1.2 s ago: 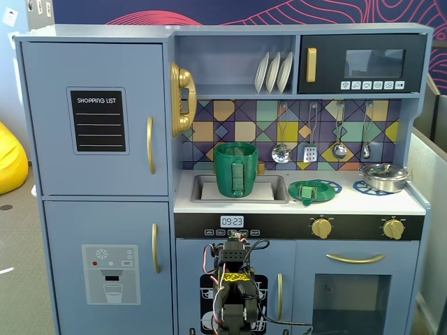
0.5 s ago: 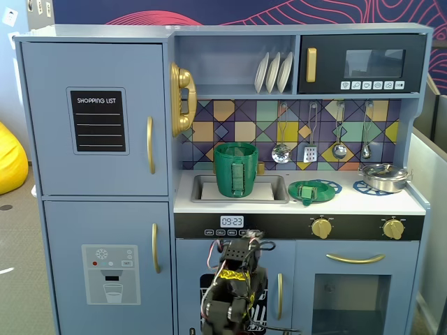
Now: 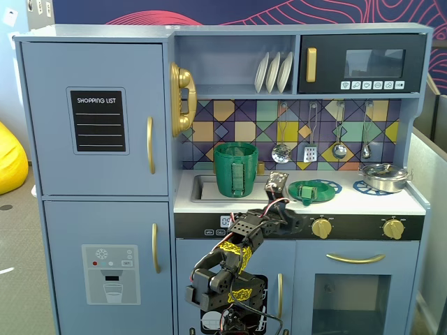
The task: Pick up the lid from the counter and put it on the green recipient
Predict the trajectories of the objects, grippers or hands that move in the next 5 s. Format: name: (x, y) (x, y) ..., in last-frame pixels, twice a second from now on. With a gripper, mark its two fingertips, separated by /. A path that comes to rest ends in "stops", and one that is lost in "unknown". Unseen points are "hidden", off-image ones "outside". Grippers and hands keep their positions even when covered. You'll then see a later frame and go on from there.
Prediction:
green plastic lid: (312, 191) (312, 191) (312, 191) (312, 189) (304, 169) (276, 144) (246, 134) (237, 140) (237, 148) stops
black robot gripper: (285, 216)/(302, 218) (292, 207)/(307, 209) (299, 198)/(312, 200) (304, 188)/(316, 189) (296, 169)/(308, 170) (269, 144)/(281, 145) (241, 134)/(254, 134) (234, 138)/(247, 139) (233, 145)/(249, 146) (230, 144)/(249, 144) (230, 159)/(247, 159)

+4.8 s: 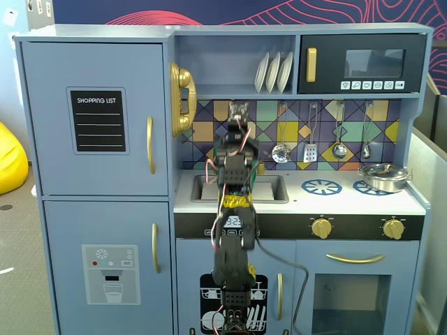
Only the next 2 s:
black robot gripper: (228, 142)/(248, 143) (231, 183)/(246, 183) (234, 223)/(244, 224) (236, 248)/(242, 248) (236, 248)/(242, 248)

